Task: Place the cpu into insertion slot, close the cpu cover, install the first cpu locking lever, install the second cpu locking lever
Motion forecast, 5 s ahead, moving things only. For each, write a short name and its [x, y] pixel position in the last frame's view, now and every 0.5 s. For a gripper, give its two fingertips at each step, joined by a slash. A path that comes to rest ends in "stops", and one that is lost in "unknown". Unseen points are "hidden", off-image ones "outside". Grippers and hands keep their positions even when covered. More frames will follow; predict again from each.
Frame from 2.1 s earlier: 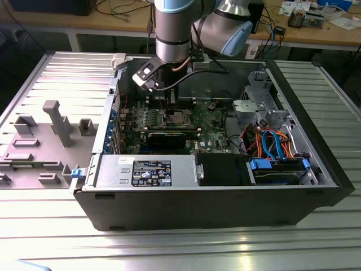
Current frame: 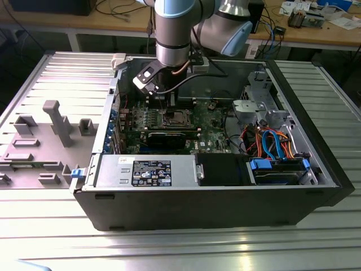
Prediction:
gripper: [170, 116]/[170, 116] [172, 116]/[172, 115] [175, 116]/[175, 115] [176, 116]/[176, 115] [176, 116]/[176, 115] [176, 115]/[176, 115] [176, 113]/[176, 113] [176, 109]/[176, 109] [177, 104]/[177, 104] [177, 101]/[177, 100] [177, 99]/[177, 99]

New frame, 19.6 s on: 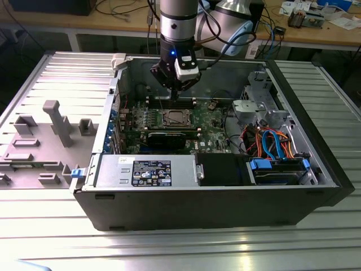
gripper: [175, 99]/[174, 99] [175, 99]/[174, 99] [174, 100]/[173, 100] [174, 100]/[173, 100] [174, 100]/[173, 100] [174, 100]/[173, 100] [172, 100]/[172, 100] [169, 100]/[168, 100] [165, 101]/[165, 101] [161, 101]/[161, 101] [157, 100]/[157, 100]

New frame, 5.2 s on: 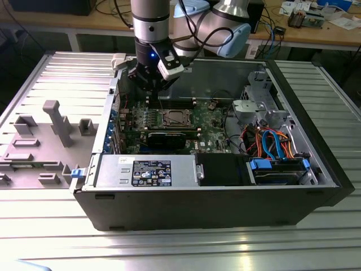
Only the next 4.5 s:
thin metal CPU locking lever: [160, 102] [160, 102] [160, 102] [160, 102] [160, 102] [160, 102] [161, 101] [162, 101] [163, 101] [168, 104]
gripper: [156, 100]/[155, 100] [154, 100]/[154, 100] [154, 99]/[154, 99] [154, 96]/[154, 96] [154, 95]/[153, 95] [154, 95]/[154, 95] [156, 95]/[156, 95] [158, 95]/[158, 95] [160, 95]/[159, 95] [162, 96]/[162, 96]

